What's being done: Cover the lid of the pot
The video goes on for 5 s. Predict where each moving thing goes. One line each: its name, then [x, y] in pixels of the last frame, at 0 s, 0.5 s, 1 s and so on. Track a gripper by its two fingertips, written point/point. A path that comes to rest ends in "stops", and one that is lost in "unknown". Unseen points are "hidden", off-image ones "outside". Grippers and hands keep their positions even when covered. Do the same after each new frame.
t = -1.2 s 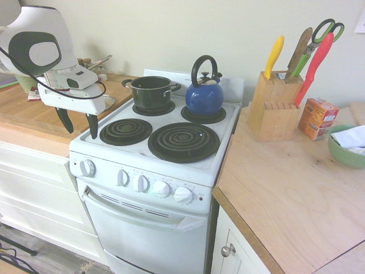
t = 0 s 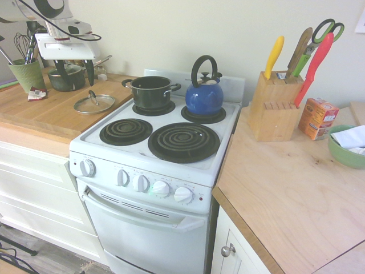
glass pot lid: [94, 103] [94, 103] [94, 103] [94, 103] [94, 103] [96, 103] [99, 104] [100, 105] [96, 89] [106, 70] [120, 67]
gripper: [92, 85]/[72, 85] [104, 83]/[84, 86] [106, 89]/[86, 92] [107, 91]/[88, 94] [110, 94]/[91, 97] [109, 95]/[91, 98] [105, 97]/[96, 98] [101, 98]/[100, 98] [95, 83]/[95, 83] [105, 55]/[105, 55] [129, 57]/[129, 57]

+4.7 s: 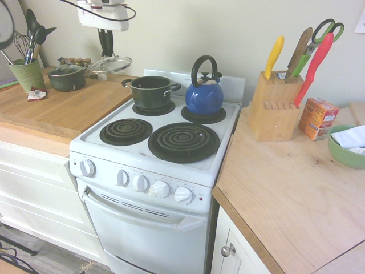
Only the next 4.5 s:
glass pot lid: [110, 64] [125, 69] [140, 74] [147, 76] [148, 76] [149, 77] [150, 78] [152, 78] [150, 79] [153, 78]
gripper: [115, 55]/[115, 55] [132, 57]/[132, 57] [147, 61]/[147, 61] [147, 71]/[147, 71] [149, 69]/[149, 69] [148, 66]/[148, 66] [151, 73]/[151, 73] [153, 70]/[153, 70] [154, 73]/[154, 73] [156, 69]/[156, 69]

